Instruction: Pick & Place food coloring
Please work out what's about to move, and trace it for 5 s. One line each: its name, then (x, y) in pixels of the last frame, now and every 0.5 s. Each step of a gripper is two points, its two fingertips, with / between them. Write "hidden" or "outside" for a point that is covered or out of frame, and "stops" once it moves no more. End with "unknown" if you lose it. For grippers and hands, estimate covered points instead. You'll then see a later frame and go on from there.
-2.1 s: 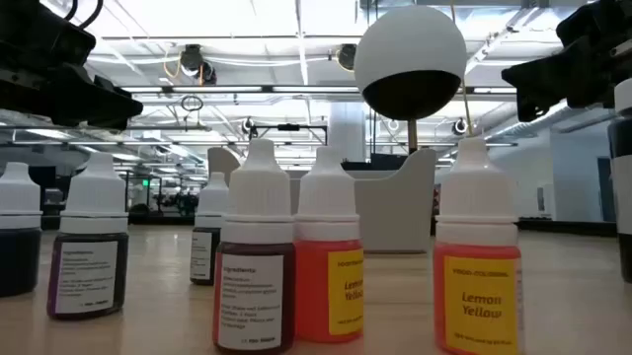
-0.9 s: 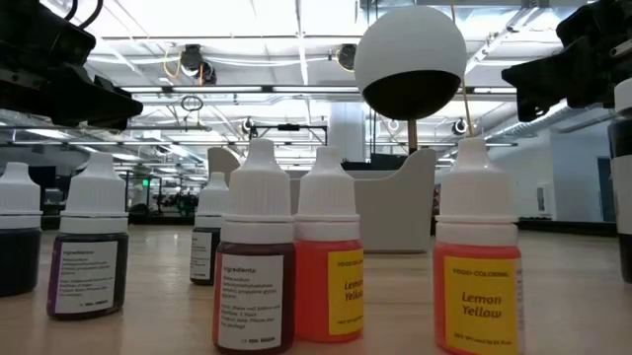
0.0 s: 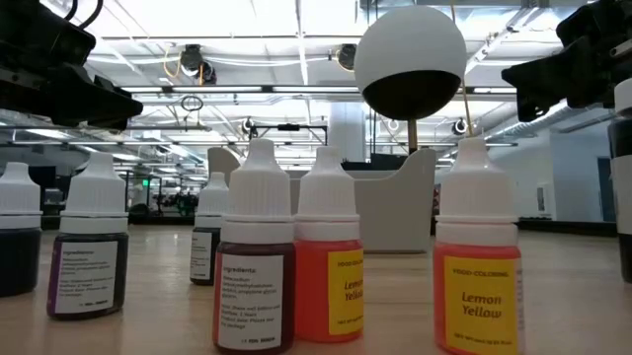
robot's left gripper: (144, 109)/(140, 108) (144, 109)/(140, 108) (144, 109)/(140, 108) (144, 109)/(140, 108) (144, 109)/(140, 108) (144, 109)/(140, 108) (144, 107)/(141, 106) (150, 61)/(147, 59) (156, 84)/(153, 81) (164, 93)/(163, 91) (164, 97)/(162, 96)
robot's right gripper: (505, 94)/(505, 94) (505, 94)/(505, 94) (505, 94)/(505, 94) (505, 94)/(505, 94) (505, 94)/(505, 94) (505, 94)/(505, 94) (505, 94)/(505, 94) (505, 93)/(505, 93) (503, 84)/(503, 84) outside outside

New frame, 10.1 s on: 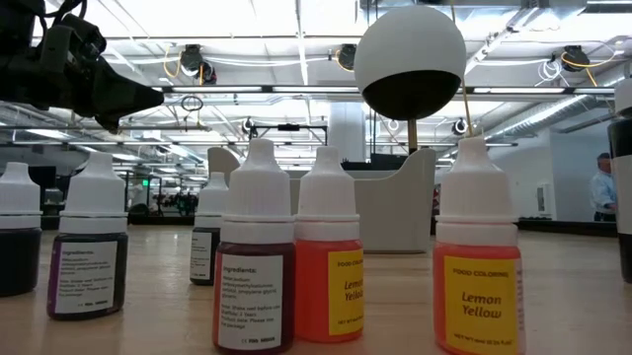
purple-tipped food coloring bottle: hidden hidden (262, 127) (259, 173) (259, 183) stops
robot's left gripper: (166, 101)/(165, 99) (166, 100)/(165, 98) (166, 100)/(165, 99) (166, 100)/(165, 99) (166, 101)/(165, 99) (166, 101)/(165, 99) (165, 106)/(165, 104) (166, 108)/(166, 106) (166, 110)/(166, 108) (165, 117)/(164, 115) (165, 118)/(164, 117)
robot's right gripper: outside (294, 34)/(291, 41) (266, 111)/(266, 112) (264, 165)/(264, 163) (265, 174)/(265, 170) (243, 156)/(246, 151) outside outside outside outside/(556, 55) outside/(574, 93)

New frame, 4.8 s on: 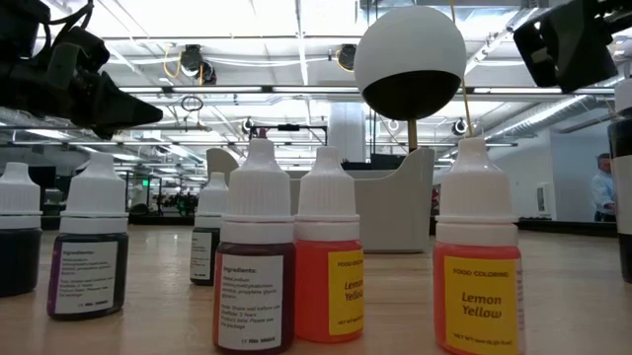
black food coloring bottle: (627, 177) (627, 177) (627, 177) (550, 132) (420, 56) (318, 39) (256, 111) (253, 150) (251, 176) (252, 179) (257, 184)
robot's right gripper: outside/(566, 77) outside/(567, 109) outside/(567, 110) outside/(604, 114) outside outside/(273, 2) (242, 93)/(246, 94) (237, 156)/(240, 156) (236, 161)/(240, 160) (227, 149)/(236, 150) (231, 68)/(239, 78)

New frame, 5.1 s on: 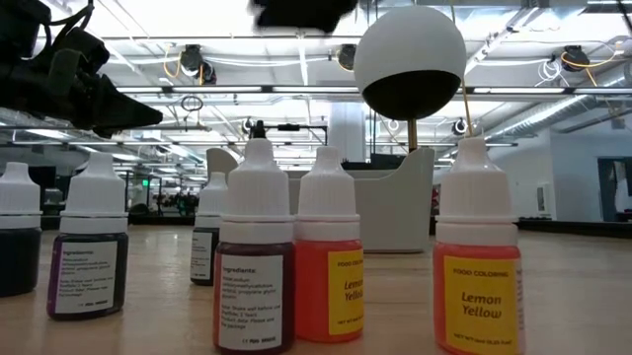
robot's left gripper: (165, 120)/(164, 119) (165, 120)/(164, 119) (164, 121)/(164, 119) (166, 116)/(165, 115) (199, 21)/(199, 18) outside outside outside outside outside outside
robot's right gripper: (249, 7)/(255, 25) outside outside (550, 5)/(550, 5) (549, 17)/(549, 17) stops

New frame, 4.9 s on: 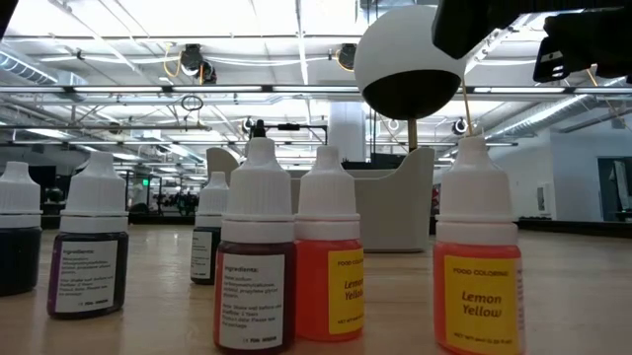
blue food coloring bottle: hidden hidden hidden hidden hidden (339, 63) (309, 95) (307, 129) (305, 163) (299, 171) (289, 189)
robot's left gripper: outside outside outside outside outside (367, 19)/(378, 8) (328, 66)/(333, 53) (321, 102)/(325, 92) (323, 138)/(327, 131) (312, 150)/(320, 141) (341, 104)/(349, 81)
robot's right gripper: (549, 21)/(549, 21) (548, 27)/(548, 27) (548, 27)/(548, 27) (548, 29)/(548, 29) stops

